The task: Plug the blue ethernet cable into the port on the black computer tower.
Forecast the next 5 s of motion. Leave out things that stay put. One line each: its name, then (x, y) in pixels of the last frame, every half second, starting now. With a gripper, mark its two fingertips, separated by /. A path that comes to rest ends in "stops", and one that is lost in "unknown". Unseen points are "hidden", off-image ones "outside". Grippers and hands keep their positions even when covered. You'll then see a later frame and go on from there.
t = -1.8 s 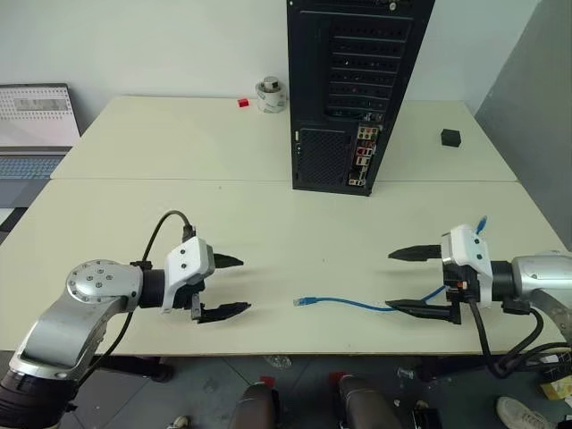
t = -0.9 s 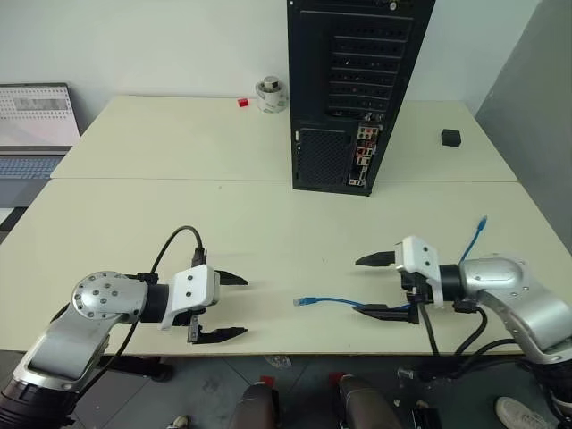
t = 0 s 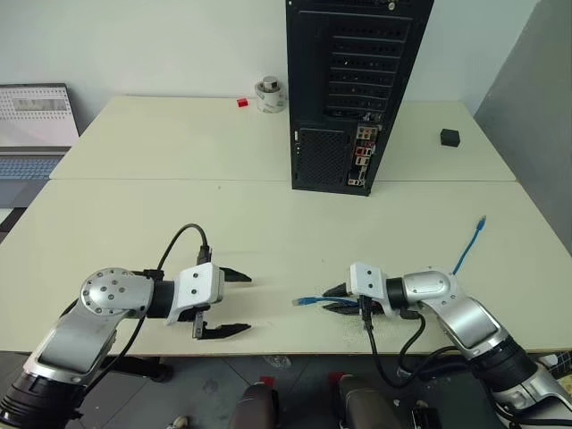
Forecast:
blue ethernet cable: (404, 306) (397, 300) (389, 296) (387, 294) (387, 295) (389, 297) (390, 297) (390, 297) (390, 296) (390, 295) (390, 281)
left gripper: (252, 281)/(251, 326) (265, 270)/(268, 313) (276, 273)/(278, 301) (278, 279)/(279, 294) (278, 280)/(280, 290) (287, 270)/(284, 281) (292, 261)/(286, 274) (292, 257)/(285, 270) (291, 253)/(284, 266) (291, 248)/(289, 266) (271, 210)/(286, 236)
right gripper: (322, 295)/(322, 307) (312, 289)/(312, 295) (302, 283)/(302, 287) (299, 281)/(299, 285) (306, 270)/(305, 286) (308, 257)/(303, 277) (302, 253)/(297, 269) (297, 256)/(294, 267) (292, 258)/(291, 266) (290, 258)/(290, 264) (322, 209)/(320, 215)

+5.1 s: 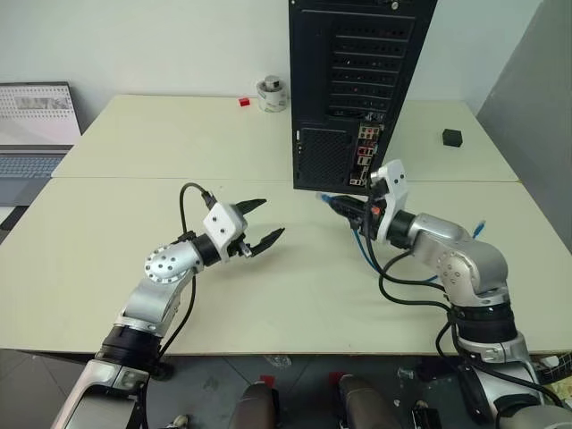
blue ethernet cable: (391, 278) (404, 262) (406, 261) (408, 261) (404, 260) (399, 258) (394, 256) (394, 256) (393, 256) (392, 255) (387, 253)
left gripper: (266, 200)/(285, 228) (285, 173)/(307, 193) (288, 171)/(310, 192) (290, 169)/(313, 191) (291, 169)/(314, 192) (291, 169)/(315, 192) (291, 170)/(316, 193) (285, 169)/(308, 192) (276, 167)/(299, 190) stops
right gripper: (330, 198)/(328, 203) (357, 159)/(355, 165) (358, 157)/(356, 164) (359, 155)/(357, 162) (356, 154)/(354, 161) (352, 152)/(350, 159) (348, 150)/(346, 157) (348, 150)/(346, 157) (348, 149)/(346, 156) (345, 149)/(344, 156) (341, 147)/(340, 154)

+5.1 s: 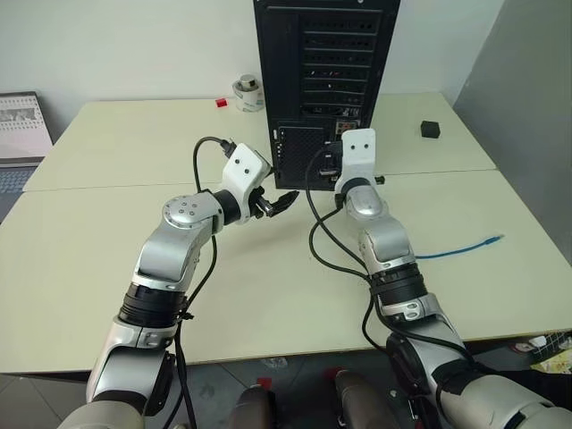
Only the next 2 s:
blue ethernet cable: (386, 253) (381, 251) (376, 249) (384, 250) (398, 252)
left gripper: (277, 169)/(299, 191) (277, 169)/(299, 191) (276, 169)/(299, 191) (271, 168)/(294, 190) (259, 164)/(282, 187)
right gripper: (341, 147)/(339, 154) (336, 145)/(334, 152) (333, 145)/(332, 152) (336, 144)/(336, 161) (352, 166)/(351, 185)

